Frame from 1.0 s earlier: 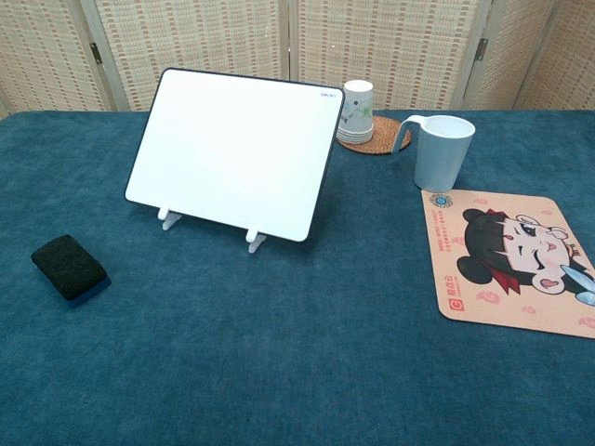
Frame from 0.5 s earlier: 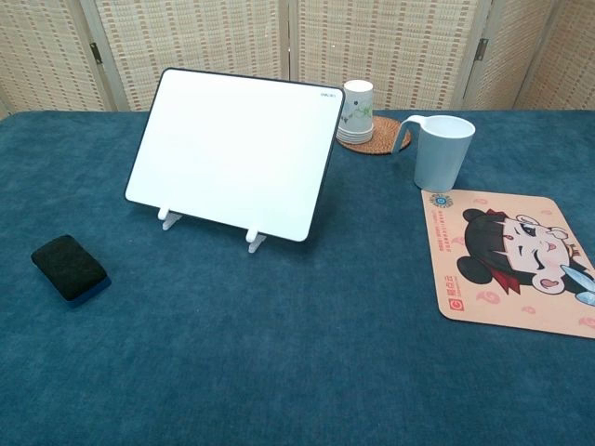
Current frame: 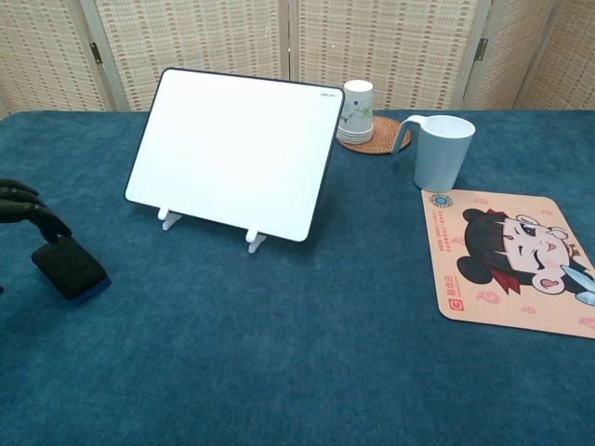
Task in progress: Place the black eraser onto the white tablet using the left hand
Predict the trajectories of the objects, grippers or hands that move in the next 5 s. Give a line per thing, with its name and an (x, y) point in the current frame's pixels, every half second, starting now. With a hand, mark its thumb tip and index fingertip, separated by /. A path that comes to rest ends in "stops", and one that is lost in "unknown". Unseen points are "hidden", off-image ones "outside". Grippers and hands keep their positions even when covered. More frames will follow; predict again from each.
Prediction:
black eraser with blue base: (71, 270) (71, 270) (71, 270) (71, 270) (71, 270) (72, 269) (73, 263) (81, 189) (139, 135) (199, 125) (225, 128)
left robot hand: (2, 290)/(55, 241) (62, 283)/(113, 245) (63, 285)/(119, 249) (60, 285)/(118, 249) (56, 289)/(113, 254) (59, 289)/(109, 260) (63, 281)/(103, 254) (76, 208)/(107, 175) (139, 154)/(161, 114) (201, 145)/(218, 105) (230, 145)/(243, 109)

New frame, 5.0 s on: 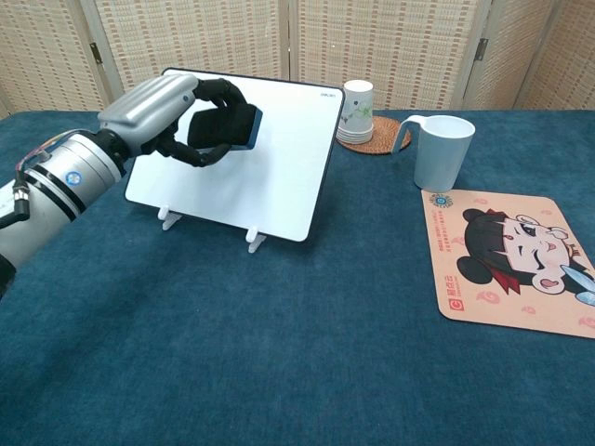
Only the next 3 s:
black eraser with blue base: (225, 128) (239, 143) (239, 150) (236, 156) stops
left robot hand: (230, 145)/(243, 109) (244, 160)/(258, 125) (246, 163)/(263, 118) (248, 160)/(271, 102) (173, 147)/(198, 77) (14, 169)/(41, 89) outside

